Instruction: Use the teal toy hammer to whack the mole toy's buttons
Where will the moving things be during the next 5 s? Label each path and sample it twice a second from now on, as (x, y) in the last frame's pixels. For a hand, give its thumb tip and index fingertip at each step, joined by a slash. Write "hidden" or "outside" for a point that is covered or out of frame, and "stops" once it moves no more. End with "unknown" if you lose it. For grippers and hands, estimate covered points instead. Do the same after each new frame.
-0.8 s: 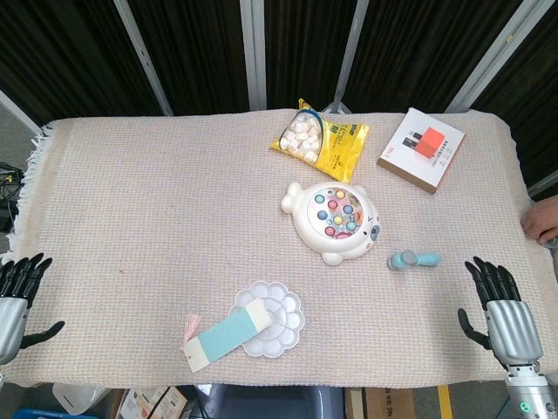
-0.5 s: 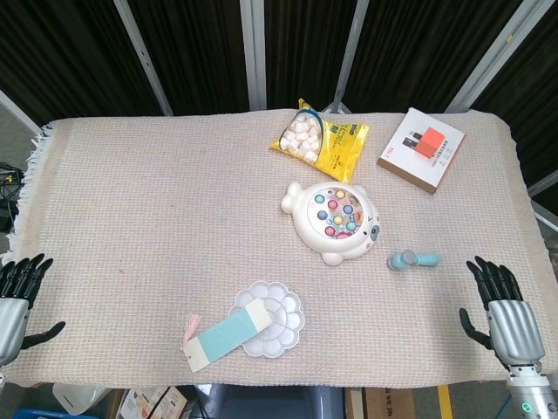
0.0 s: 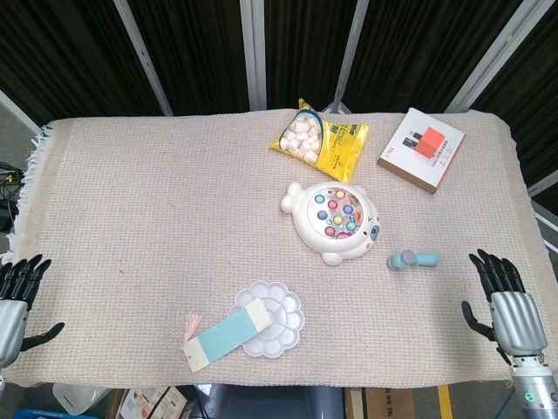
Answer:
teal toy hammer: (412, 259) (412, 259) (412, 259) (412, 259) (412, 259) (412, 259) (412, 260) (411, 258) (405, 252) (388, 240) (370, 224)
left robot hand: (64, 324)/(51, 260) (69, 325)/(58, 260) (72, 324)/(63, 259) (74, 322)/(67, 259) (76, 321)/(69, 257) (74, 320)/(67, 257) (74, 320)/(67, 257) (73, 319)/(66, 257) (74, 319)/(67, 256) (77, 319)/(71, 256) (80, 318)/(74, 255)
right robot hand: (465, 302)/(470, 255) (459, 277)/(457, 237) (438, 274)/(431, 245) (424, 270)/(416, 249) (415, 270)/(408, 250) (411, 268)/(405, 251) (410, 267)/(405, 251) (408, 265)/(405, 249) (402, 260)/(399, 243) (385, 248)/(382, 231) (369, 231)/(364, 214)

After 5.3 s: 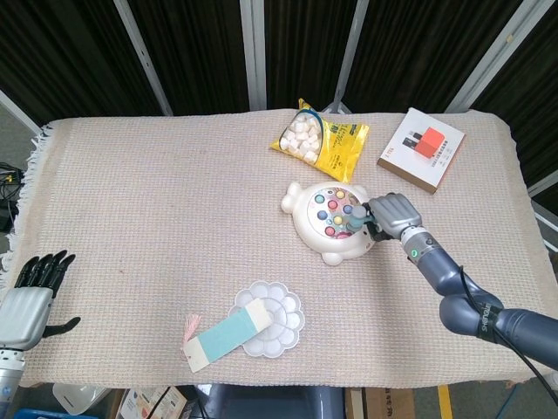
teal toy hammer: (369, 218) (365, 218) (362, 217) (365, 219) (386, 224) (415, 245) (424, 251) (425, 251) (426, 250) (427, 251) (431, 253)
left robot hand: (80, 318)/(75, 255) (78, 318)/(72, 255) (78, 317)/(72, 255) (77, 317)/(71, 255) (75, 318)/(68, 255) (71, 321)/(63, 258) (74, 322)/(66, 258) stops
right robot hand: (369, 223)/(363, 208) (365, 224)/(360, 209) (360, 223)/(355, 208) (365, 225)/(359, 210) (385, 230)/(380, 215) (412, 252)/(408, 237) (422, 258)/(417, 243) (424, 257)/(415, 239) (425, 258)/(413, 236) (426, 265)/(414, 231) (427, 264)/(415, 225)

